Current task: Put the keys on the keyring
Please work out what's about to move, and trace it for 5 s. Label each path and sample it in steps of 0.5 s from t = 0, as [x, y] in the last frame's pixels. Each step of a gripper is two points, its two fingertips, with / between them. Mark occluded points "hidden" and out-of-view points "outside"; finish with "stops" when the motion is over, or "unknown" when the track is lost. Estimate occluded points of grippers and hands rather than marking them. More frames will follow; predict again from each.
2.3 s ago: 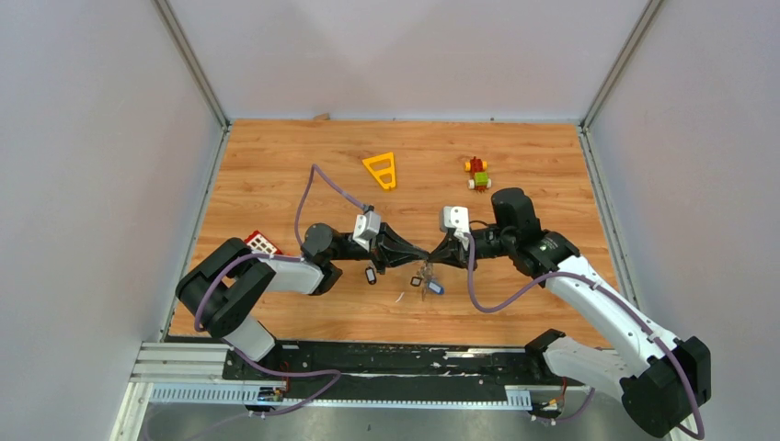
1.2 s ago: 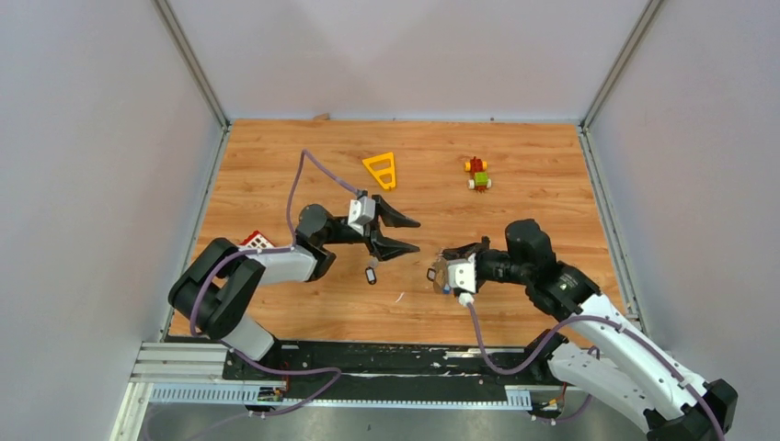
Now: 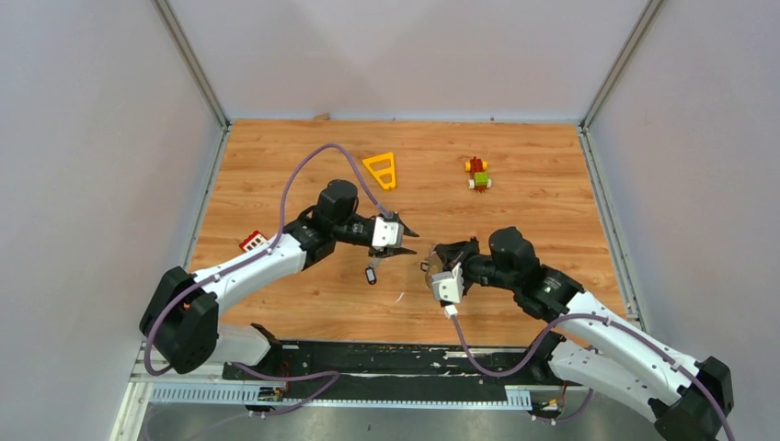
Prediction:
left gripper: [419, 235]/[417, 252] [424, 239]/[423, 250] [427, 245]/[425, 256] [429, 246]/[429, 253] [431, 247]/[431, 250] [428, 246]/[428, 249] [430, 249]/[430, 251] [431, 251]/[431, 253] [431, 252]/[431, 254] [431, 251]/[431, 254] [432, 241]/[431, 250]

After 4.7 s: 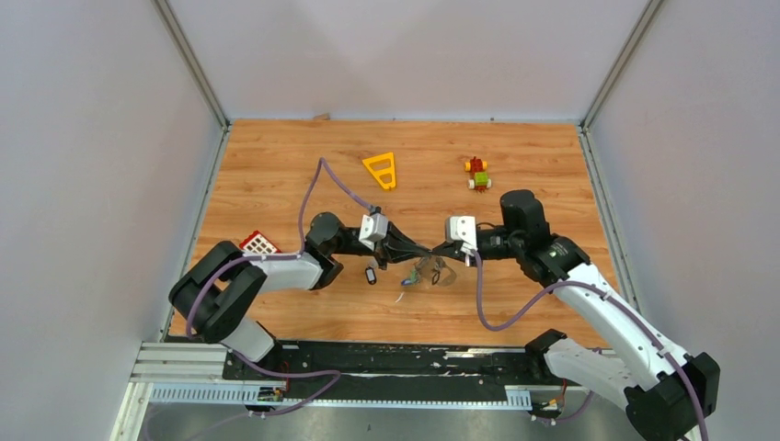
left gripper: [431, 251]/[431, 253] [428, 241]/[426, 252] [415, 239]/[412, 259] [410, 237]/[408, 258] [405, 235]/[404, 255] [403, 226]/[402, 244] [410, 225]/[409, 241] [419, 227]/[419, 237] [425, 229]/[425, 234] stops
right gripper: [431, 250]/[431, 252] [435, 247]/[435, 250] [429, 248]/[429, 253] [425, 250]/[425, 255] [421, 253]/[421, 258] [415, 254]/[415, 259] [414, 242]/[414, 247] stops

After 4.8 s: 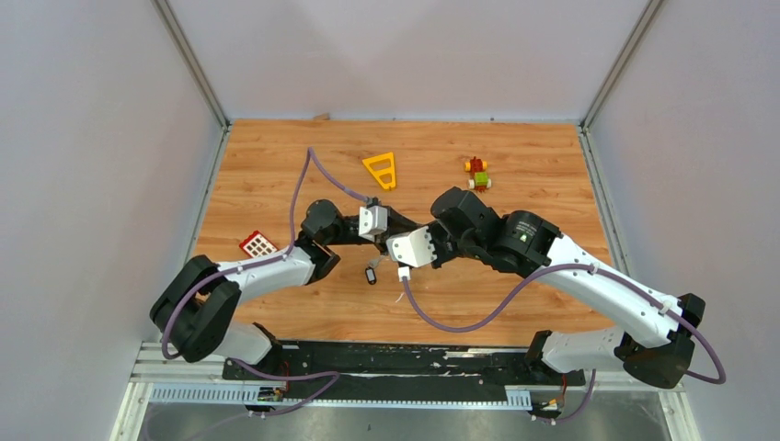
left gripper: [427, 227]/[427, 231] [430, 223]/[428, 230] [429, 225]/[429, 229] [429, 225]/[429, 229] [427, 224]/[427, 228] [426, 226]/[426, 229] [427, 233]/[427, 235] [425, 225]/[425, 228] [427, 226]/[426, 230] [423, 224]/[421, 239] [415, 227]/[409, 256]
right gripper: [411, 238]/[411, 242] [411, 238]/[411, 242] [411, 238]/[411, 242] [413, 235]/[413, 242] [418, 230]/[418, 245] [435, 222]/[436, 254] [460, 221]/[460, 262] [452, 227]/[446, 259] [439, 231]/[436, 248] [438, 240]/[437, 245] [443, 251]/[443, 255]

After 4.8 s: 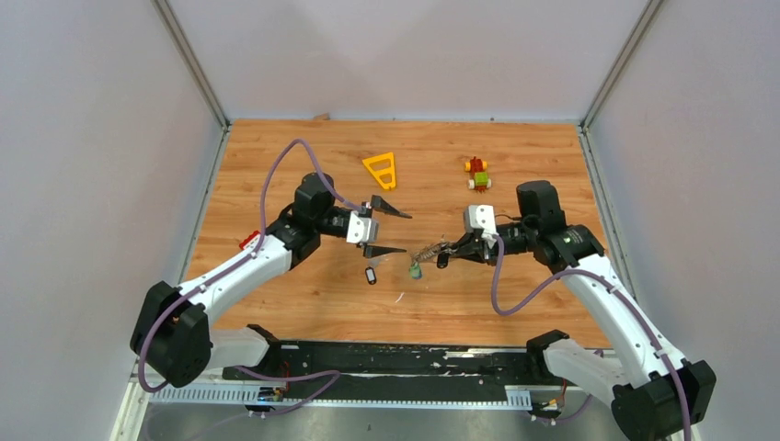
left gripper: [412, 217]/[407, 250] [420, 248]/[414, 268] [424, 259]/[420, 272] [422, 259]/[420, 271] [422, 256]/[419, 267] [422, 253]/[419, 265] [422, 249]/[421, 262] [424, 252]/[423, 258] [420, 258]/[418, 262] [419, 253]/[415, 266] [423, 250]/[417, 272]

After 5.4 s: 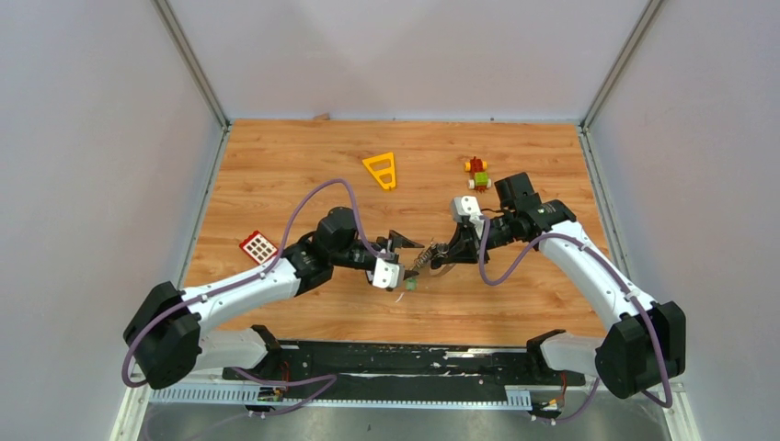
large keyring with tagged keys: [430, 261] [430, 259] [429, 257] [428, 264] [427, 266] [427, 261] [426, 262] [422, 264] [420, 264] [419, 268] [417, 276]
left gripper: [425, 246]/[418, 273] [424, 252]/[418, 266] [420, 249]/[417, 262] [421, 261]/[418, 270] [423, 267]/[420, 272] [425, 257]/[421, 262] [427, 253]/[423, 259] [428, 252]/[424, 258] [430, 251]/[425, 257] [430, 254]/[426, 260] [421, 241]/[418, 265]
right gripper: [439, 253]/[439, 257] [439, 252]/[439, 256] [440, 249]/[440, 253] [446, 233]/[445, 249] [448, 228]/[446, 254] [440, 239]/[439, 268] [431, 236]/[433, 266] [431, 244]/[432, 264] [432, 249]/[432, 261] [433, 255]/[433, 261] [431, 262]/[431, 267]

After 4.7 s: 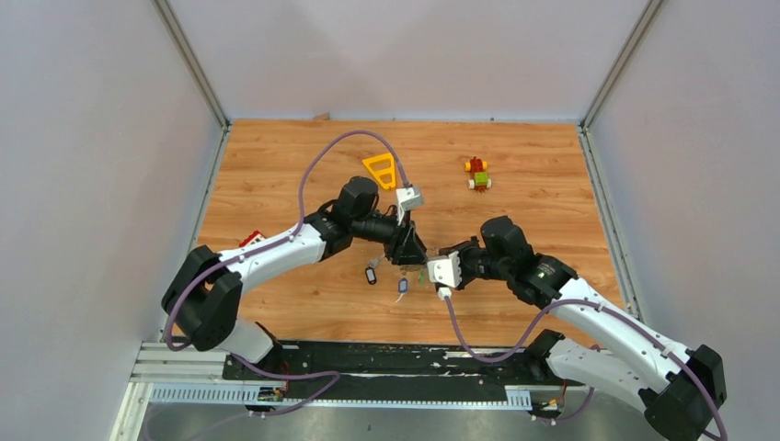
left gripper: [429, 257]/[425, 263] [418, 235]/[415, 265] [425, 245]/[417, 263] [425, 254]/[415, 269] [426, 264]/[416, 275] stops

